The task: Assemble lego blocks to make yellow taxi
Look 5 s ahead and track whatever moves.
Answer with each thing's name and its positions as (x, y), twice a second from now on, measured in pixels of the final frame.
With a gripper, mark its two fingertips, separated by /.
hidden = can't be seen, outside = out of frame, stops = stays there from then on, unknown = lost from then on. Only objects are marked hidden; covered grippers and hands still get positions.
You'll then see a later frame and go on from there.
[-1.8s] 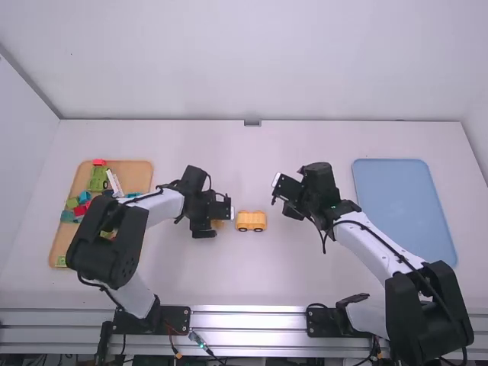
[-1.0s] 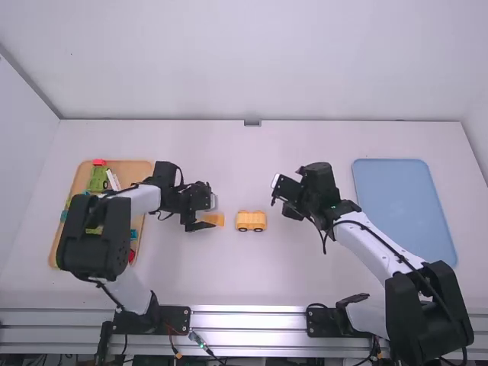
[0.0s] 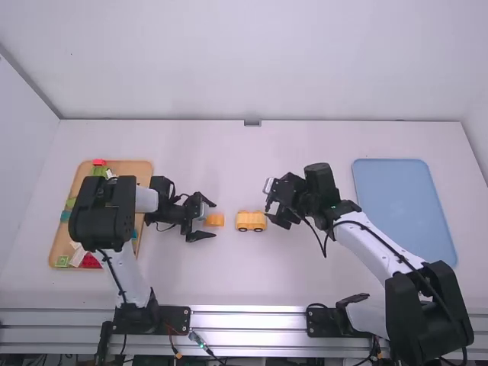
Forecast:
yellow lego brick: (213, 220) (213, 220) (214, 220) (215, 220) (220, 217) (228, 214) (236, 210) (242, 213) (242, 213) (244, 216) (245, 217)
robot's left gripper: (216, 206)/(215, 234) (214, 212)/(214, 228) (214, 214)/(214, 223) (215, 215)/(215, 223) (215, 212)/(216, 220) (224, 205)/(224, 213) (235, 205)/(235, 214) (242, 210)/(242, 218) (242, 209)/(242, 217) (244, 212)/(244, 220) (246, 214)/(246, 222)
robot's right gripper: (266, 214)/(276, 183) (265, 214)/(275, 183) (265, 214)/(275, 183) (265, 213)/(275, 183) (263, 218)/(270, 187) (258, 230)/(260, 201) (253, 236)/(253, 207) (251, 233)/(251, 212) stops

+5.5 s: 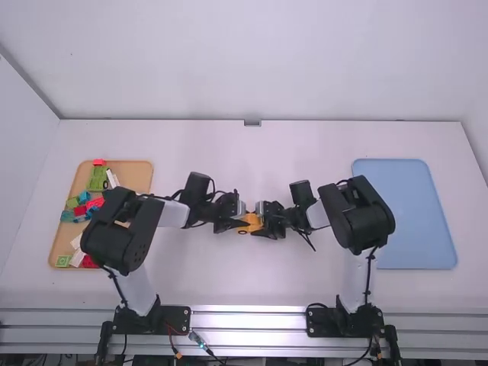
yellow lego brick: (246, 219) (246, 218) (249, 218) (249, 218) (249, 218) (249, 218) (249, 218) (249, 218) (254, 211) (310, 182) (386, 185)
yellow lego car base: (250, 223) (250, 223) (252, 222) (252, 222) (252, 222) (252, 222) (252, 222) (252, 222) (255, 215) (311, 187) (386, 188)
robot's left gripper: (249, 215)/(249, 223) (250, 215)/(250, 223) (251, 215)/(252, 223) (252, 215)/(252, 223) (252, 215)/(252, 223) (252, 214)/(252, 223) (252, 214)/(252, 225) (244, 203)/(245, 220) (209, 178)/(217, 204) (169, 176)/(193, 178) (155, 178)/(180, 171)
robot's right gripper: (251, 232)/(251, 216) (252, 232)/(252, 216) (253, 231)/(253, 215) (253, 231)/(253, 215) (253, 231)/(253, 215) (253, 231)/(253, 215) (253, 231)/(253, 215) (253, 231)/(253, 215) (254, 227)/(255, 211) (303, 193)/(314, 180) (385, 190)/(404, 189)

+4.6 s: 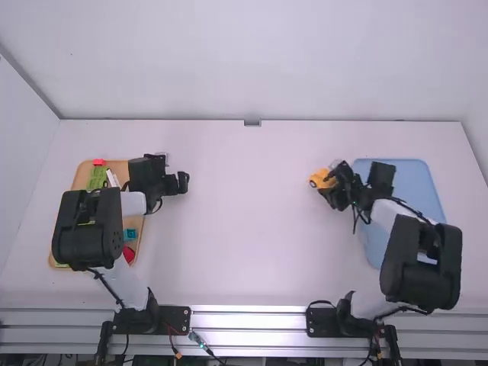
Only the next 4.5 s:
yellow lego brick: (324, 175) (401, 187) (393, 198) (390, 202) (390, 203) hidden hidden (390, 203) stops
yellow lego car base: (324, 181) (401, 190) (391, 201) (388, 204) (387, 204) hidden hidden (387, 204) stops
robot's left gripper: (163, 177)/(188, 176) (152, 180)/(177, 171) (150, 188)/(176, 178) (152, 157)/(183, 154) (134, 144)/(168, 143) (141, 172)/(165, 173) (152, 203)/(162, 203) (158, 212)/(160, 212) (156, 209)/(156, 209) (156, 209)/(156, 209)
robot's right gripper: (322, 189)/(334, 179) (391, 194)/(409, 196) (378, 200)/(406, 208) (368, 182)/(401, 185) (357, 155)/(392, 152) (342, 155)/(367, 155) (354, 166)/(367, 166) (353, 197)/(353, 197) (347, 212)/(347, 212) (350, 210)/(350, 210)

